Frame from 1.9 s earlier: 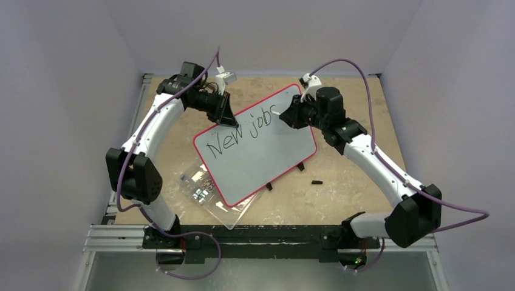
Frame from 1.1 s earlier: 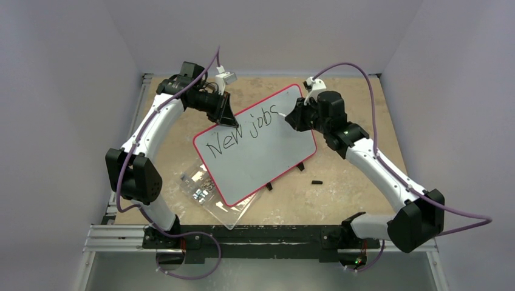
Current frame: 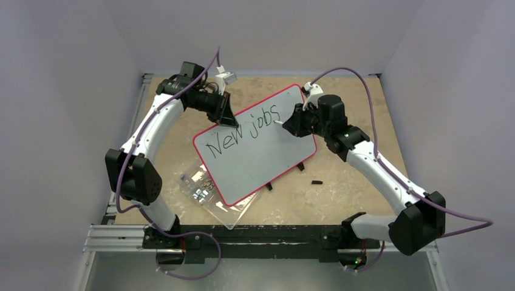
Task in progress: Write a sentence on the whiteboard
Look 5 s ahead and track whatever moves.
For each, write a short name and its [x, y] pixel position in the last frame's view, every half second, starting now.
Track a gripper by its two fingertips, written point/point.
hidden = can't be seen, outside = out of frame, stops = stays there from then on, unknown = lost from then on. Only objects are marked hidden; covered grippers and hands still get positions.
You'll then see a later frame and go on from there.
white marker pen: [282, 124] [286, 121] [284, 126] [275, 143] [265, 160] [257, 170] [247, 175] [240, 176] [239, 174] [240, 172] [242, 170]
robot's right gripper: [284, 124]/[285, 124] [290, 115]/[291, 115] [287, 128]/[288, 127] [271, 148]/[272, 148] [261, 170]/[261, 169] [259, 171]/[259, 170] [248, 180]/[248, 179] [242, 176]/[242, 176] [241, 174]/[242, 174] stops

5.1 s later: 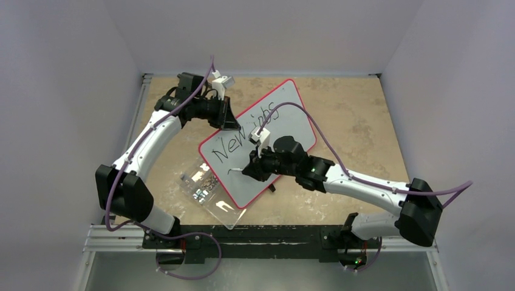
white marker pen: [242, 170] [246, 175] [248, 176] [249, 175] [244, 170] [240, 166] [242, 169] [245, 167] [248, 165] [250, 169] [253, 175]
robot's right gripper: [243, 170]/[244, 170] [247, 175]/[248, 175] [251, 181]/[251, 181] [251, 176]/[252, 175] [248, 169]/[248, 169] [241, 167]/[241, 166] [243, 169]/[244, 169] [246, 168]/[246, 167] [250, 165]/[250, 164] [252, 169]/[252, 169] [255, 176]/[255, 176]

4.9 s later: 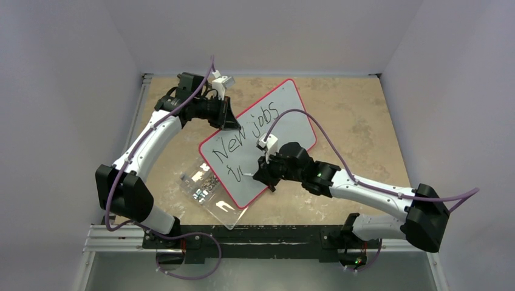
white marker pen: [253, 175] [252, 175] [249, 168] [252, 166] [255, 167] [257, 170] [259, 166] [272, 145] [272, 147] [270, 149] [268, 149]
robot's right gripper: [254, 176]/[255, 175] [254, 176]/[255, 175] [250, 168]/[250, 167] [252, 166]/[252, 165] [257, 167]/[258, 167] [259, 171]/[259, 171] [260, 167]/[261, 166] [274, 146]/[274, 145] [273, 149]/[274, 149] stops

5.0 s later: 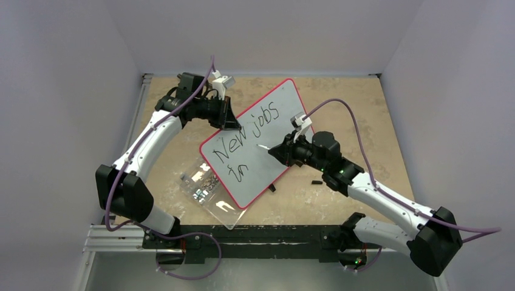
white marker pen: [268, 149] [266, 150] [263, 155] [261, 160] [263, 163] [268, 162] [269, 155] [267, 155] [267, 158] [269, 153] [267, 151]
robot's right gripper: [269, 150]/[270, 150] [267, 152]/[268, 151] [264, 157]/[265, 157] [263, 161]/[263, 161] [264, 164]/[265, 163] [270, 163]/[271, 163] [270, 156]/[271, 156] [268, 154]/[268, 154] [269, 159]/[269, 159] [271, 155]/[272, 155] [269, 153]/[269, 152]

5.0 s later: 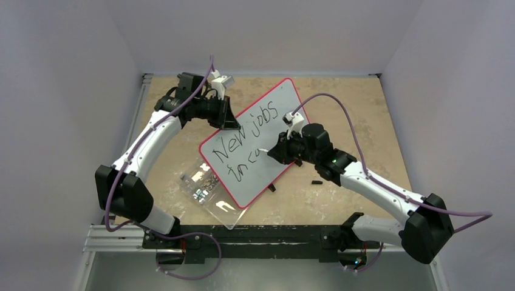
white marker pen: [267, 151] [266, 153] [268, 149] [270, 148] [269, 148] [269, 149] [269, 146] [271, 146] [273, 148] [271, 142] [273, 139]
robot's right gripper: [269, 153]/[269, 152] [267, 154]/[267, 154] [272, 147]/[273, 147] [271, 149]/[271, 149] [273, 156]/[274, 155] [273, 155]/[273, 155] [270, 145]/[270, 145] [275, 147]/[275, 147] [275, 151]/[276, 150] [273, 142]/[273, 142] [275, 140]/[276, 140]

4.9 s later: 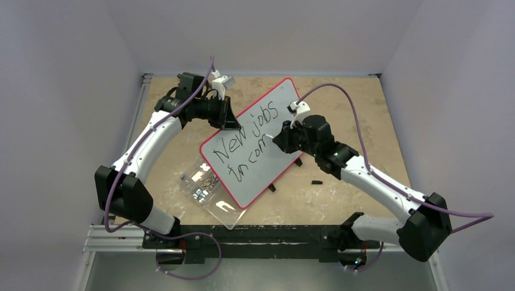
white marker pen: [273, 138] [277, 147] [278, 142] [278, 137] [279, 139] [280, 141] [275, 130] [275, 129] [279, 129] [282, 129] [284, 138]
robot's right gripper: [275, 139]/[275, 139] [279, 150]/[280, 150] [281, 146]/[281, 146] [278, 135]/[279, 135] [282, 142]/[282, 141] [283, 146]/[284, 146] [276, 130]/[277, 130] [276, 132]/[277, 132] [281, 130]/[282, 130] [283, 130]/[284, 130] [285, 137]/[285, 137]

